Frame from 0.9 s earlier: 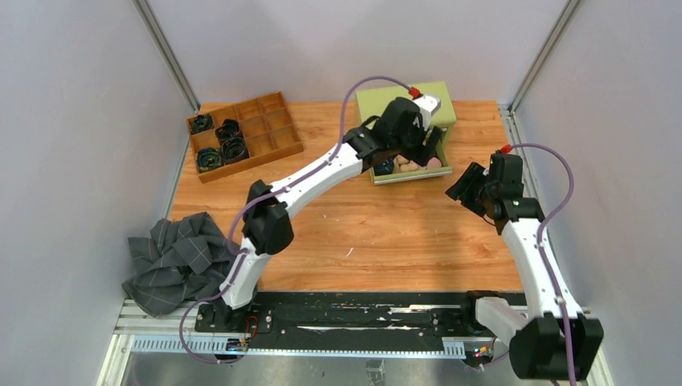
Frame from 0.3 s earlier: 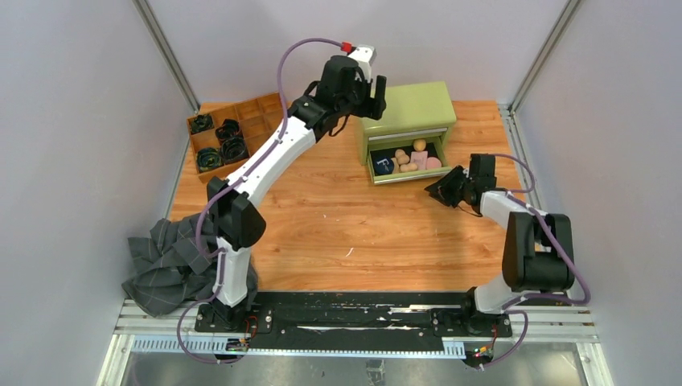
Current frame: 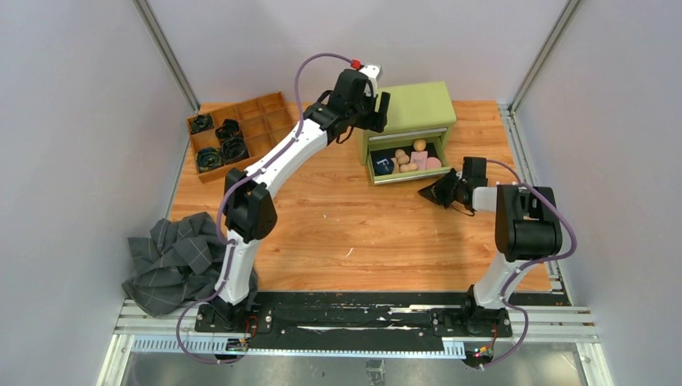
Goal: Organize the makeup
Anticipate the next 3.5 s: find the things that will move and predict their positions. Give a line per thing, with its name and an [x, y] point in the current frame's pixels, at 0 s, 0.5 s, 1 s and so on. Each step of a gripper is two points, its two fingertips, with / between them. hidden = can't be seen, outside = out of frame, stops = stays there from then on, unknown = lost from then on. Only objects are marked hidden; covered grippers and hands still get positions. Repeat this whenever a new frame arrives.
green makeup drawer: [408, 165] [408, 165] [406, 153] stops
robot's left gripper: [363, 115]/[386, 121] [362, 121]/[385, 127] [363, 121]/[386, 128] [363, 121]/[386, 128] [362, 125]/[386, 133] [322, 133]/[351, 144] [277, 192]/[308, 201] [259, 189]/[293, 194]
robot's right gripper: [420, 191]/[421, 193] [418, 183]/[419, 184] [406, 163]/[406, 164] [399, 150]/[399, 151] [402, 166]/[403, 169] [450, 164]/[463, 170] [509, 178]/[539, 193] [515, 185]/[545, 200]

